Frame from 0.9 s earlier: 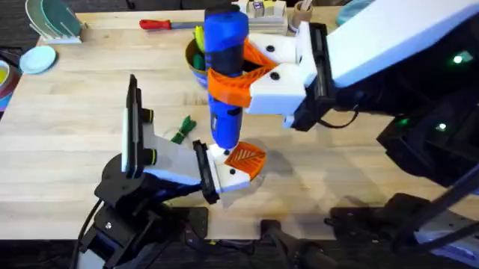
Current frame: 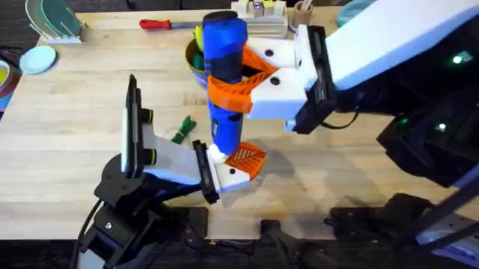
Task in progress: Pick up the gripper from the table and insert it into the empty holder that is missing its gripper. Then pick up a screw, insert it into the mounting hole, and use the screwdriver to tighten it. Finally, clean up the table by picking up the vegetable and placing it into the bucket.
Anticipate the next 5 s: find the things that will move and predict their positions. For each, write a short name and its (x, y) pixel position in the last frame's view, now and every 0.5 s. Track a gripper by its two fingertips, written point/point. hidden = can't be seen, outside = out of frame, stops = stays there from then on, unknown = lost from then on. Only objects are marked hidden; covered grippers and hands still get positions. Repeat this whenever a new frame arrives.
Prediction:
blue electric screwdriver: (225, 85) (228, 83) (228, 81) (225, 82) (224, 84) (261, 50) hidden hidden hidden hidden hidden
left gripper: (266, 153)/(266, 156) (266, 153)/(266, 156) (266, 153)/(266, 156) (266, 152)/(266, 155) (266, 152)/(266, 155) (266, 152)/(266, 155) (266, 152)/(266, 155) (263, 147)/(268, 160) (260, 140)/(272, 167) (257, 134)/(275, 173) (208, 114)/(243, 140)
right gripper: (208, 81)/(217, 59) (211, 81)/(220, 58) (210, 80)/(219, 57) (207, 80)/(217, 57) (207, 81)/(216, 58) (246, 42)/(255, 25) (324, 50)/(337, 40) (333, 54)/(349, 47) (323, 54)/(340, 47) (313, 54)/(331, 47) (299, 51)/(335, 41)

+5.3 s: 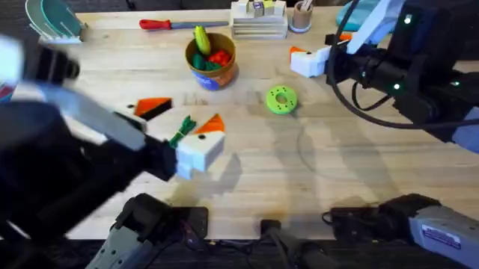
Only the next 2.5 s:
green toy asparagus bundle: (182, 132) (182, 132) (182, 132) (182, 132) (178, 136) (192, 58)
left gripper: (172, 100)/(219, 114) (151, 110)/(198, 123) (152, 111)/(195, 127) (153, 125)/(195, 140) (173, 136)/(183, 141) (187, 56)/(198, 61)
right gripper: (290, 49)/(339, 37) (290, 50)/(339, 37) (290, 50)/(339, 37) (290, 56)/(335, 46) stops

